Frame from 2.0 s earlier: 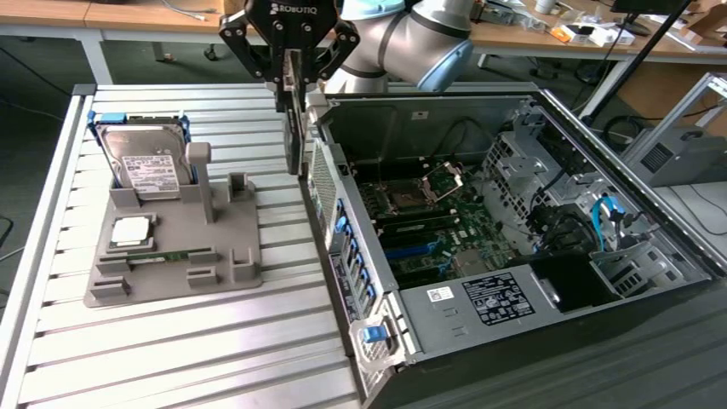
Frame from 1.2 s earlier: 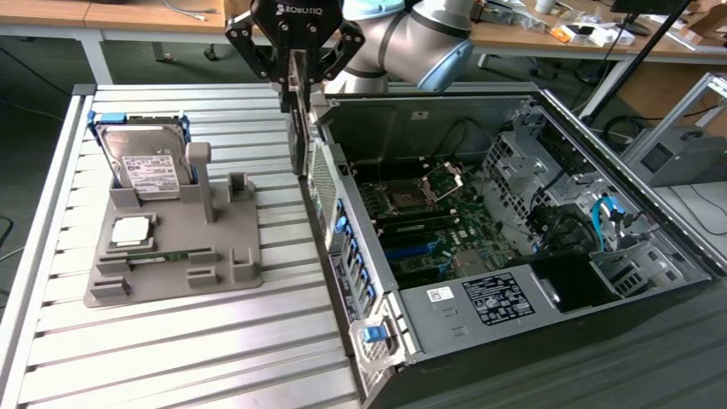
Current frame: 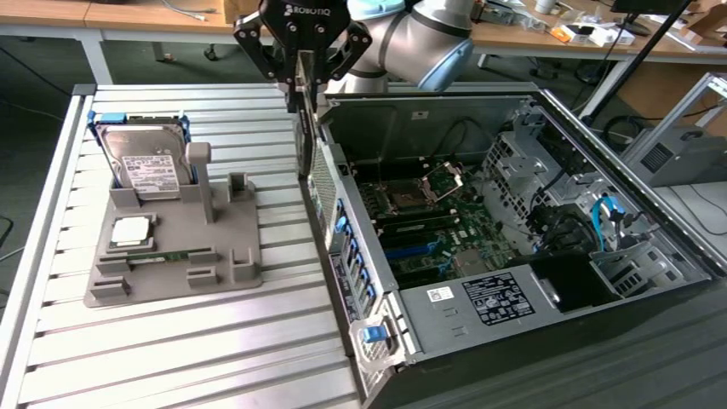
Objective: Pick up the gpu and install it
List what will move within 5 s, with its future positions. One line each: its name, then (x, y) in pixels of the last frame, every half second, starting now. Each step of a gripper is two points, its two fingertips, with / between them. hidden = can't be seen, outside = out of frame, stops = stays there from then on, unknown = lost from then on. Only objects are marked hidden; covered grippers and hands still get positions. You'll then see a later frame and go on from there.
graphics card: (306, 117) (308, 117) (312, 117) (315, 117) (319, 117) (323, 117) (326, 117) (330, 117) (334, 118) (338, 118) (342, 118)
gripper: (309, 107)/(293, 107) (311, 107)/(296, 107) (314, 107)/(299, 107) (318, 107)/(303, 107) (322, 107)/(307, 107) (325, 108)/(310, 107) (329, 108)/(314, 108) (331, 108)/(316, 108) (336, 108)/(321, 108) (340, 108)/(325, 108) (344, 108)/(330, 108)

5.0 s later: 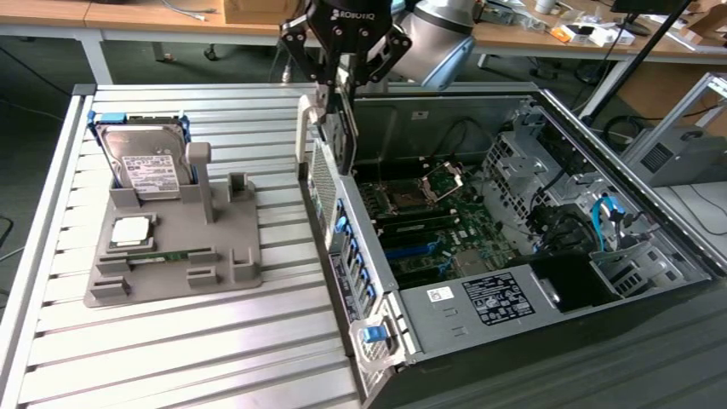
graphics card: (342, 118) (346, 118) (351, 118) (355, 118) (358, 118) (362, 118) (365, 118) (368, 118) (371, 118) (374, 118) (378, 118)
gripper: (344, 108)/(330, 108) (349, 108)/(334, 108) (353, 108)/(338, 108) (356, 108)/(342, 108) (360, 108)/(346, 108) (363, 108)/(349, 108) (366, 107)/(352, 107) (370, 107)/(356, 107) (373, 107)/(359, 107) (376, 107)/(362, 107) (379, 107)/(366, 107)

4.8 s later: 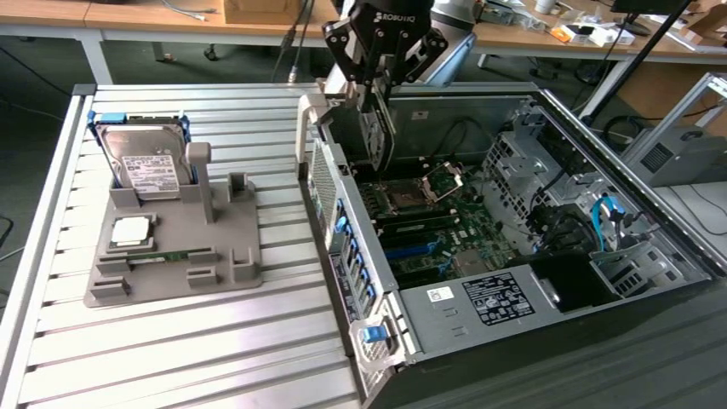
graphics card: (376, 118) (380, 118) (385, 119) (390, 119) (397, 120) (404, 120) (411, 122) (417, 124) (423, 128) (428, 132) (434, 136)
gripper: (378, 107)/(364, 107) (382, 107)/(368, 107) (387, 107)/(373, 107) (392, 107)/(378, 107) (397, 108)/(384, 108) (405, 109)/(392, 109) (412, 110)/(399, 110) (418, 113)/(406, 113) (425, 116)/(412, 116) (429, 119)/(417, 119) (434, 123)/(422, 123)

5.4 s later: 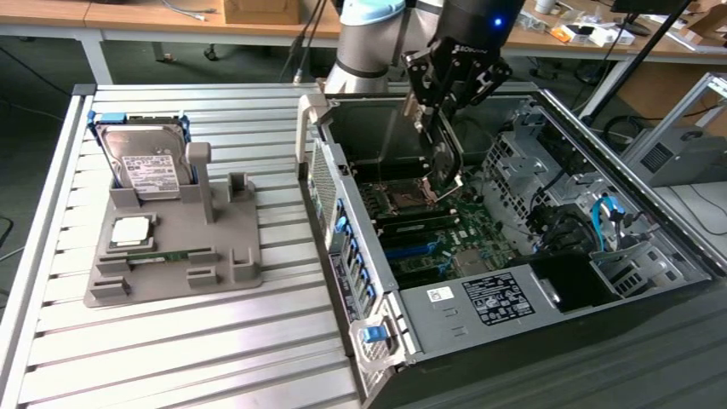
graphics card: (438, 139) (444, 142) (452, 145) (459, 147) (465, 148) (471, 150) (480, 151) (486, 151) (490, 152) stops
gripper: (440, 127)/(428, 127) (447, 130)/(435, 130) (454, 134)/(442, 134) (461, 137)/(449, 138) (467, 140)/(456, 140) (476, 142)/(464, 143) (485, 145)/(473, 145) (493, 147)/(482, 147) (500, 148)/(489, 148) stops

